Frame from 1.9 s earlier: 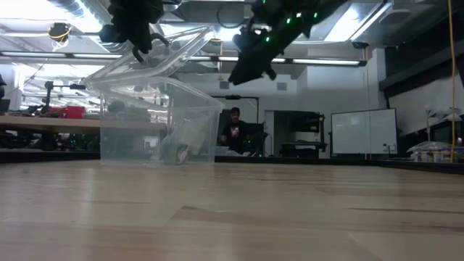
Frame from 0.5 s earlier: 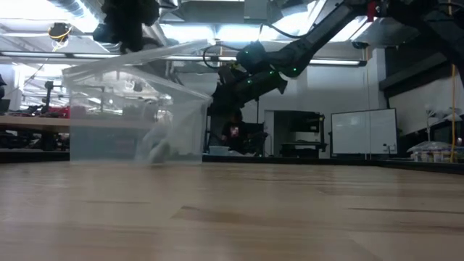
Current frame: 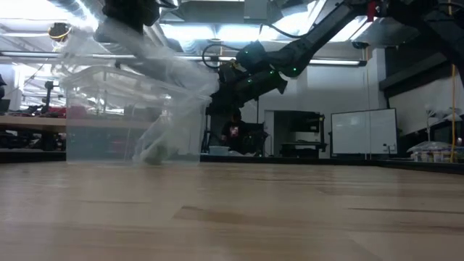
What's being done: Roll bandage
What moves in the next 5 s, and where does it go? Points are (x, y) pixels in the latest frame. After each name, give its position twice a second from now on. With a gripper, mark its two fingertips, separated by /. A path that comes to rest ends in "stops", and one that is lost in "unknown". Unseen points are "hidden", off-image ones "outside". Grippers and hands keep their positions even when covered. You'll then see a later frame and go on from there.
clear plastic lid: (138, 63) (132, 74) (132, 74) (132, 73) (133, 73) (133, 73) (133, 73) (134, 72) (134, 71) (132, 70) (129, 70)
robot's left gripper: (138, 56)/(141, 53) (138, 57)/(141, 54) (136, 43)/(136, 43) (105, 59)/(105, 59) (96, 77)/(96, 77) (92, 80)/(92, 80) (94, 103)/(94, 103) (101, 114)/(101, 114) stops
robot's right gripper: (198, 100)/(200, 105) (198, 100)/(200, 105) (214, 93)/(216, 98) (212, 80)/(214, 86) (224, 68)/(227, 72) (248, 65)/(251, 70) (240, 67)/(244, 71) (220, 64)/(225, 70) (219, 76)/(223, 81) (207, 72)/(212, 77) (205, 72)/(211, 77)

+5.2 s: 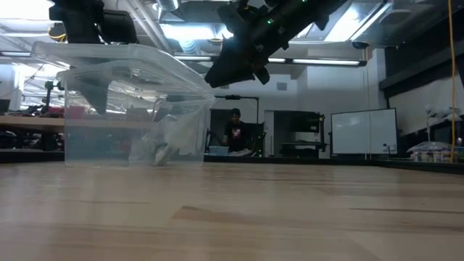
plastic bag with green bandage: (166, 138) (166, 138) (166, 138) (167, 138) (164, 138) (160, 138) (159, 139) stops
robot's left gripper: (103, 112)/(103, 112) (86, 114)/(86, 114) (81, 112)/(81, 112) (77, 110)/(77, 110) (70, 108)/(70, 108) (61, 108)/(61, 108) (74, 91)/(74, 91) (74, 90)/(74, 90) (73, 90)/(73, 90) (81, 86)/(81, 86) (84, 87)/(84, 87)
robot's right gripper: (205, 72)/(211, 77) (219, 83)/(223, 90) (197, 68)/(202, 76) (191, 59)/(196, 68) (191, 60)/(197, 69) (193, 66)/(198, 74) (193, 67)/(199, 74) (188, 55)/(193, 63) (197, 68)/(202, 75) (196, 68)/(202, 74) (199, 73)/(205, 78)

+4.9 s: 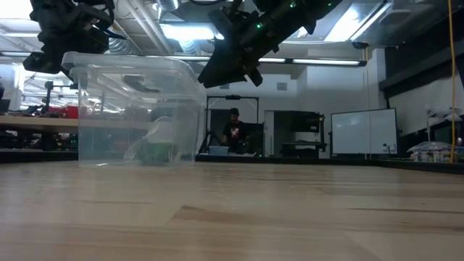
robot's left gripper: (83, 86)/(83, 86) (84, 86)/(84, 86) (69, 63)/(69, 63) (65, 68)/(65, 68) (56, 57)/(56, 57) (55, 60)/(55, 60) (83, 68)/(83, 68) (87, 73)/(87, 73) (87, 52)/(87, 52) (122, 1)/(122, 1) (119, 30)/(119, 30)
robot's right gripper: (199, 73)/(205, 78) (203, 78)/(208, 83) (210, 87)/(216, 90) (223, 100)/(228, 103) (230, 107)/(234, 109) (229, 107)/(234, 110) (227, 105)/(232, 108) (224, 103)/(229, 106) (224, 103)/(229, 106) (223, 79)/(227, 83) (205, 57)/(209, 62)

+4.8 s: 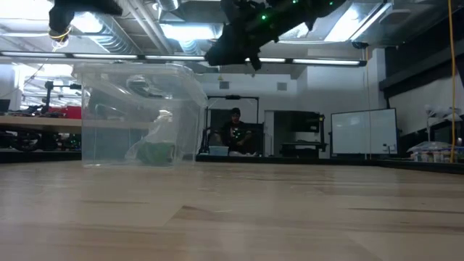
clear plastic bin: (139, 115) (136, 115) (135, 115) (134, 115) (134, 115) (134, 115) (134, 115) (134, 115) (134, 115) (139, 115) (165, 121)
clear plastic lid: (140, 80) (137, 80) (136, 80) (135, 80) (135, 80) (135, 80) (135, 80) (135, 80) (135, 80) (139, 80) (165, 89)
plastic bag with green bandage: (156, 141) (152, 141) (151, 141) (150, 141) (150, 141) (150, 141) (150, 141) (150, 141) (150, 141) (156, 141) (175, 142)
robot's left gripper: (125, 7)/(125, 7) (115, 43)/(115, 43) (105, 76)/(105, 76) (119, 25)/(119, 25) outside (76, 9)/(76, 9) outside (87, 10)/(87, 10) (70, 20)/(70, 20) (119, 49)/(119, 49) (124, 74)/(124, 74)
robot's right gripper: (207, 52)/(211, 57) (200, 77)/(205, 81) (197, 80)/(202, 85) (200, 24)/(203, 30) outside outside outside/(330, 2) (343, 25)/(337, 34) (356, 35)/(348, 45) (348, 61)/(342, 68) (340, 81)/(338, 87)

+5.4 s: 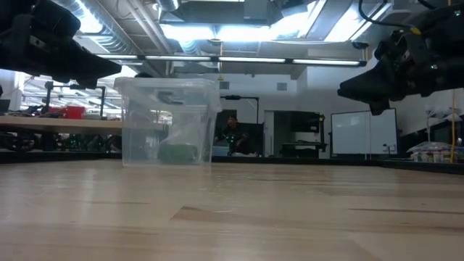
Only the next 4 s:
robot's left gripper: (121, 72)/(121, 72) (121, 72)/(121, 72) (120, 67)/(120, 67) (118, 54)/(118, 54) stops
robot's right gripper: (341, 81)/(338, 87) (342, 87)/(340, 93) (352, 80)/(349, 86) (358, 69)/(354, 75) (364, 50)/(360, 57) (364, 62)/(360, 69) stops

